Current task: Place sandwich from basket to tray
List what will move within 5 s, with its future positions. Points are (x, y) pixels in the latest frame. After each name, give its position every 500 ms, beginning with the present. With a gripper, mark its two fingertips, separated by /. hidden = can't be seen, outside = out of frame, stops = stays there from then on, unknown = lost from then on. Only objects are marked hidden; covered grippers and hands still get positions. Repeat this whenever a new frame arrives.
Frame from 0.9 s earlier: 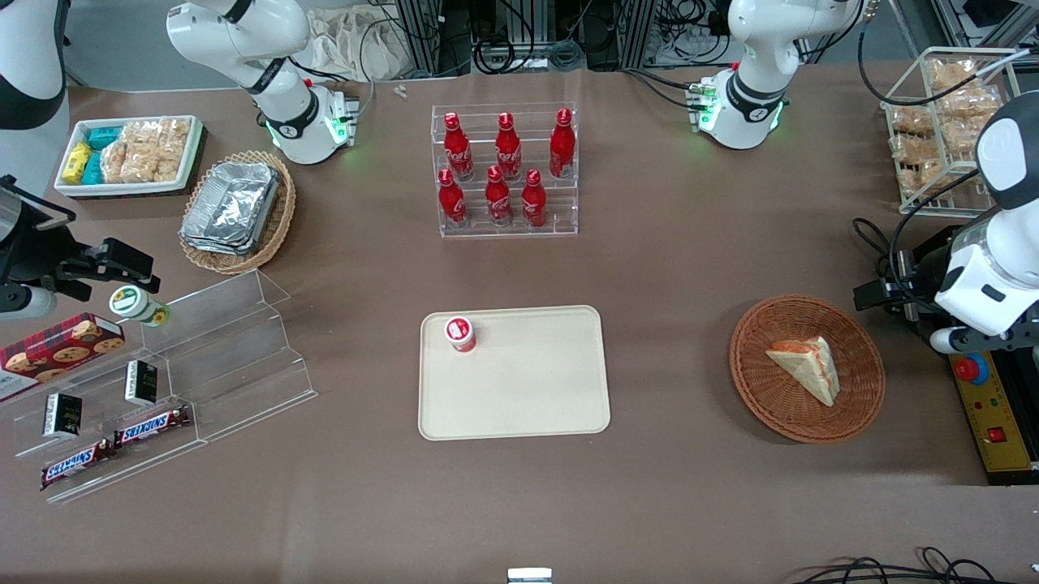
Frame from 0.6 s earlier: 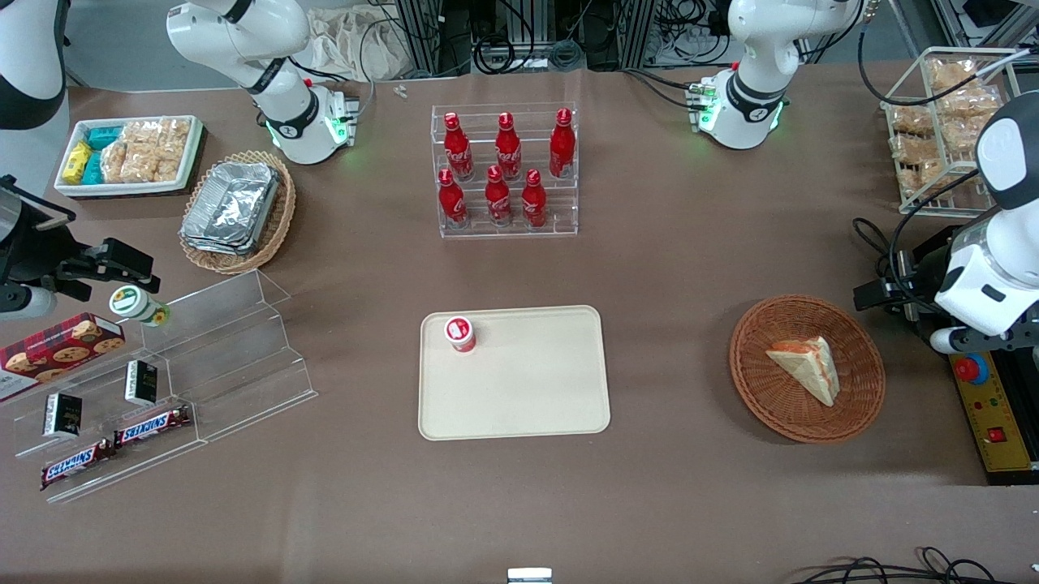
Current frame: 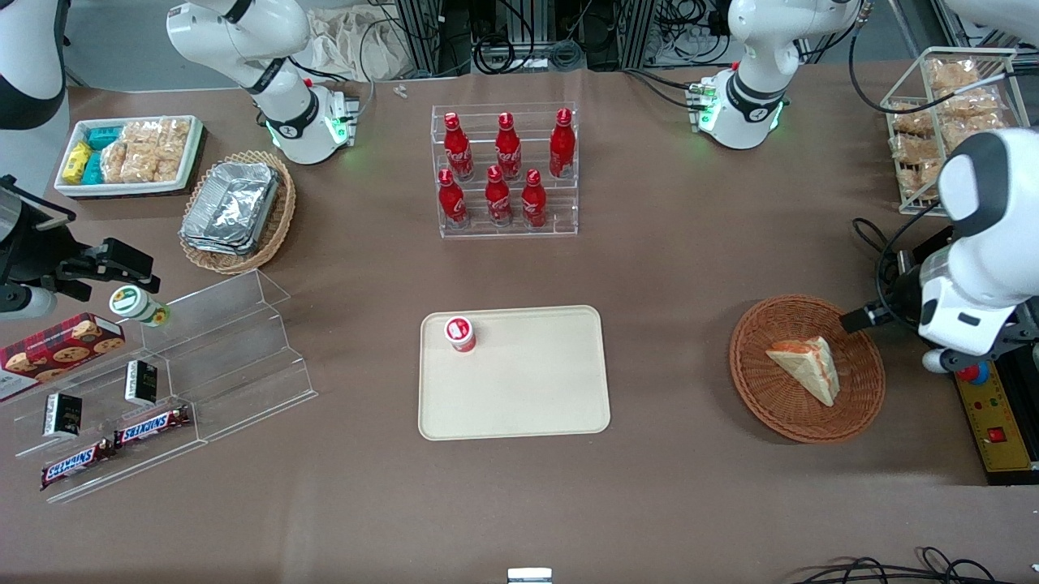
triangular sandwich: (808, 367) (808, 367) (808, 367) (808, 367) (808, 367) (808, 367) (808, 366) (826, 354) (852, 338) (785, 325) (702, 327)
gripper: (846, 328)/(895, 308) (823, 356)/(859, 329) (821, 372)/(848, 339) (814, 377)/(839, 342) (810, 376)/(835, 342) (803, 378)/(826, 345) (802, 367)/(812, 354) (815, 346)/(823, 339) (871, 336)/(880, 331) (766, 307)/(777, 305) (664, 319)/(674, 318)

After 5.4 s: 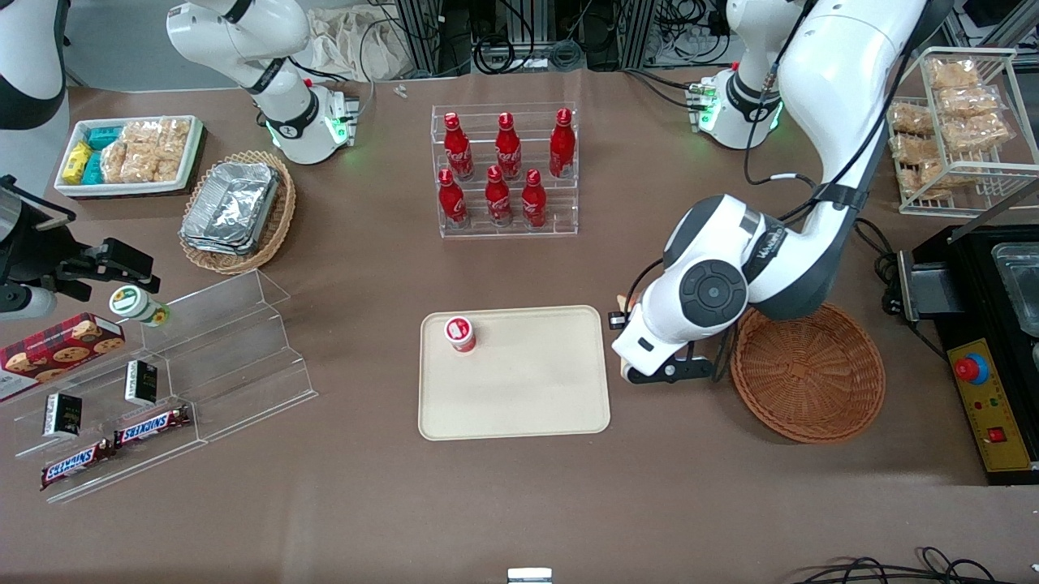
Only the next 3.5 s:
triangular sandwich: (635, 329) hidden hidden hidden (576, 373) stops
gripper: (634, 326)/(643, 325) (616, 344)/(625, 343) (590, 363)/(599, 362) (566, 355)/(574, 354) (568, 364)/(596, 360) (568, 362)/(613, 356) (612, 360)/(662, 349) (692, 325)/(748, 314)

